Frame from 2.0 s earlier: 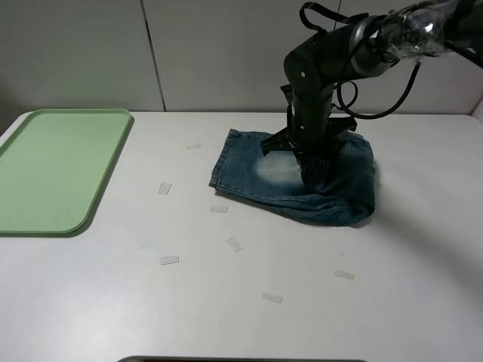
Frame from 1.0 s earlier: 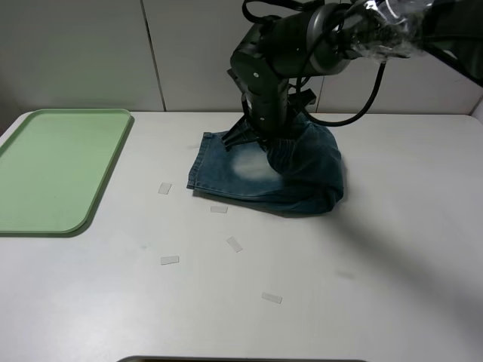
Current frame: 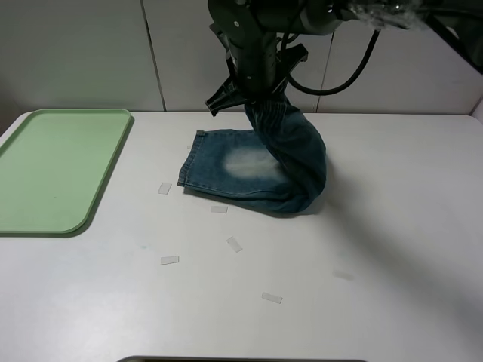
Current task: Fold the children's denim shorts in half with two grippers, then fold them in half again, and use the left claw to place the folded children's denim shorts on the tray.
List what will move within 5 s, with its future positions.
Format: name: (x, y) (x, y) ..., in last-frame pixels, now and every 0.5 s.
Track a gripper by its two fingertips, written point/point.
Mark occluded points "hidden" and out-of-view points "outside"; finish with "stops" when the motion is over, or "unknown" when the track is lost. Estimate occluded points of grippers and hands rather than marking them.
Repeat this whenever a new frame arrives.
blue denim shorts: (260, 163) (251, 171) (246, 170) stops
right black gripper: (257, 112)/(266, 109) (224, 155)/(233, 152) (209, 158)/(222, 155) (206, 153)/(238, 140) (204, 147)/(254, 125) (309, 98)/(362, 83) (429, 71)/(461, 62) outside outside outside outside

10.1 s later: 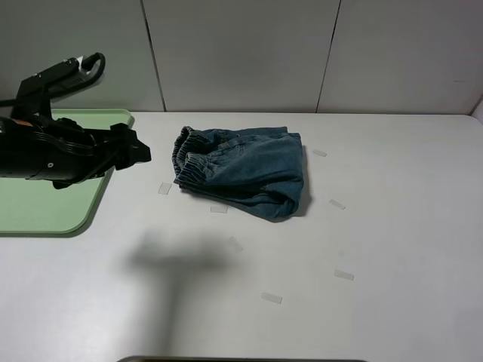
blue denim shorts: (242, 170) (242, 170) (242, 170) (242, 170) (242, 170) (242, 170) (245, 170) (250, 170) (249, 171) (220, 164) (160, 153)
left black gripper: (150, 152)/(146, 159) (158, 150)/(141, 165) (165, 148)/(136, 171) (177, 149)/(147, 173) (191, 151)/(162, 175) (203, 153)/(175, 177) (214, 159)/(189, 179) (213, 166)/(204, 176) (210, 167)/(205, 174) (181, 150)/(175, 156) (123, 135)/(116, 140)

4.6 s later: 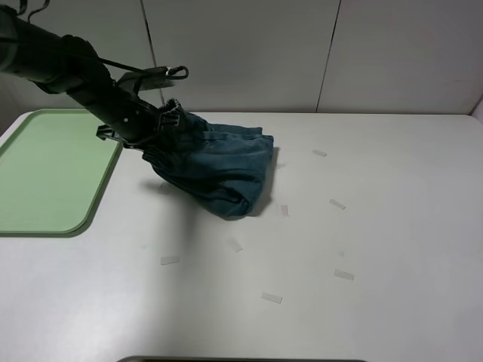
blue denim shorts: (212, 162) (147, 151) (99, 153) (63, 152) (48, 152) (47, 155) (42, 164) stops
left black gripper: (173, 146)/(167, 152) (110, 133)/(103, 137) (64, 128)/(56, 131) (21, 127)/(13, 130) (10, 124)/(2, 127) (13, 123)/(2, 124) (20, 117)/(0, 112) (38, 95)/(0, 84) (30, 20)/(0, 11) outside outside

